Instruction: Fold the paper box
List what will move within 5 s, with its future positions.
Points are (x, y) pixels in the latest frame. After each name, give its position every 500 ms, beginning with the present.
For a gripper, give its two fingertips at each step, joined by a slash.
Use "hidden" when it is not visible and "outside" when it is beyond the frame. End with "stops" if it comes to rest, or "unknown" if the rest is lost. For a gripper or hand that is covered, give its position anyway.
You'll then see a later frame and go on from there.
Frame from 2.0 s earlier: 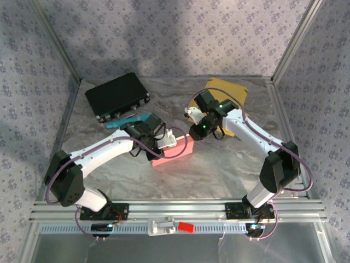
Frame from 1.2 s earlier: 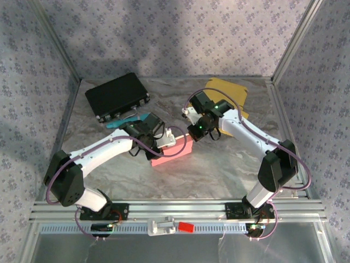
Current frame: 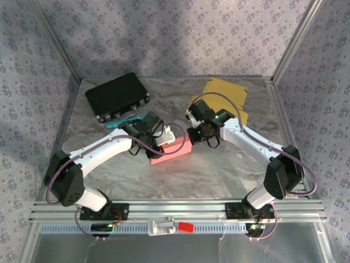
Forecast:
robot's left gripper: (158, 147)/(161, 154) (154, 144)/(160, 153) (149, 140)/(157, 149) (137, 145)/(143, 147) (140, 145)/(145, 147) (143, 144)/(145, 145) (145, 143)/(145, 143) stops

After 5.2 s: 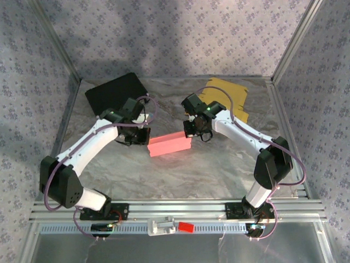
pink paper box: (170, 144) (170, 144) (171, 144) (171, 144) (171, 144) (171, 144) (171, 144) (171, 144) (171, 145) (174, 148) (173, 153)
robot's left gripper: (147, 143)/(147, 143) (147, 143)/(147, 143) (148, 144)/(148, 144) (149, 145)/(149, 145) (149, 144)/(149, 144) (141, 139)/(149, 138) (146, 143)/(151, 141) (148, 144)/(150, 143) (149, 144)/(149, 144) (153, 147)/(153, 147) (149, 168)/(150, 168)
robot's right gripper: (191, 133)/(191, 133) (191, 134)/(191, 134) (186, 129)/(196, 133) (190, 125)/(197, 136) (190, 132)/(195, 140) (191, 134)/(195, 141) (191, 134)/(195, 141) (191, 135)/(195, 141) (191, 136)/(194, 141) (194, 129)/(199, 138) (201, 146)/(208, 153)

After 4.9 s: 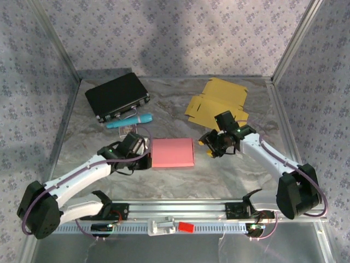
pink paper box: (173, 153) (172, 153) (160, 155) (125, 156) (109, 157) stops
yellow paper box blank: (219, 106) (219, 106) (219, 106) (219, 106) (219, 106) (216, 109) (204, 124) (197, 133) (197, 133) (198, 132) (199, 127)
robot's left gripper: (150, 164)/(150, 164) (143, 149)/(147, 148) (132, 142)/(137, 140) (125, 142)/(130, 141) (132, 141)/(136, 139) (167, 131)/(170, 129) (167, 133)/(170, 128) (162, 143)/(165, 136) (164, 141)/(166, 135) (164, 139)/(166, 135) (166, 133)/(166, 133)
robot's right gripper: (201, 144)/(207, 151) (190, 150)/(199, 154) (176, 152)/(183, 152) (136, 146)/(143, 147) (157, 129)/(164, 132) (217, 109)/(222, 114) (199, 134)/(205, 138) (195, 123)/(202, 128) (198, 120)/(204, 127) (198, 121)/(204, 127) (198, 127)/(204, 133)

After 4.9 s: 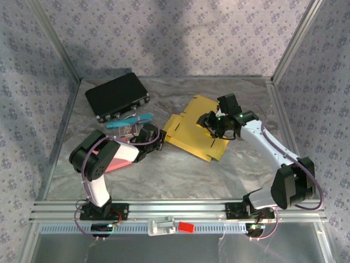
yellow paper box blank: (199, 129) (199, 119) (199, 118) (198, 116) (199, 117) (203, 121) (207, 125) (207, 128) (205, 129) (202, 131) (198, 131)
robot's left gripper: (166, 134)/(166, 134) (167, 126)/(167, 126) (167, 125)/(167, 125) (166, 122)/(166, 122) (166, 125)/(166, 120) (141, 109)/(145, 100) (147, 119)/(156, 118) (161, 121)/(172, 124) (166, 123)/(175, 126) (171, 122)/(171, 122) (166, 128)/(166, 128)
robot's right gripper: (198, 125)/(204, 131) (195, 135)/(201, 147) (192, 132)/(194, 143) (193, 132)/(193, 138) (197, 125)/(197, 125) (218, 95)/(218, 95) (219, 105)/(219, 105) (207, 96)/(207, 96) (204, 103)/(204, 104) (201, 101)/(202, 103) (190, 104)/(194, 115)

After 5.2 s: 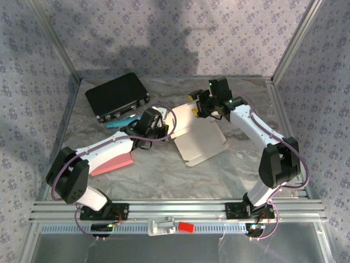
yellow paper box blank: (197, 131) (197, 131) (197, 131) (195, 131) (192, 130) (192, 130) (191, 130) (199, 126) (205, 123) stops
robot's left gripper: (165, 129)/(165, 129) (165, 129)/(165, 129) (165, 129)/(165, 129) (151, 123)/(159, 123) (161, 114)/(167, 107) (167, 116)/(172, 109) (171, 112)/(173, 109) (147, 109)/(150, 104) (168, 120)/(170, 116) (177, 119)/(178, 115) (181, 118)/(182, 114)
robot's right gripper: (190, 99)/(193, 109) (187, 102)/(190, 109) (189, 105)/(189, 106) (188, 110)/(188, 110) (186, 108)/(186, 108) (185, 108)/(185, 108) (186, 106)/(186, 107) (203, 101)/(203, 101) (217, 99)/(217, 100) stops

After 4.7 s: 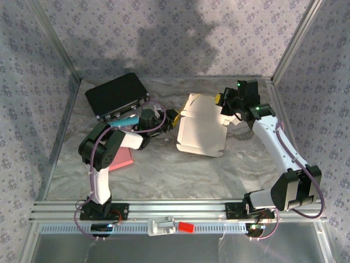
yellow paper box blank: (205, 124) (204, 123) (203, 125) (197, 126) (191, 127) (188, 127) (188, 126) (189, 125) (190, 124) (191, 124) (193, 124)
robot's left gripper: (179, 118)/(179, 113) (182, 119)/(183, 114) (176, 125)/(180, 120) (151, 149)/(158, 145) (142, 144)/(146, 142) (146, 134)/(152, 133) (153, 130)/(159, 132) (157, 130)/(162, 132) (160, 126)/(164, 128) (162, 124)/(166, 125) (164, 124)/(169, 125)
robot's right gripper: (217, 99)/(217, 99) (216, 96)/(216, 97) (214, 97)/(214, 97) (187, 103)/(188, 103) (181, 109)/(181, 109) (179, 109)/(179, 109) (177, 107)/(177, 107) stops

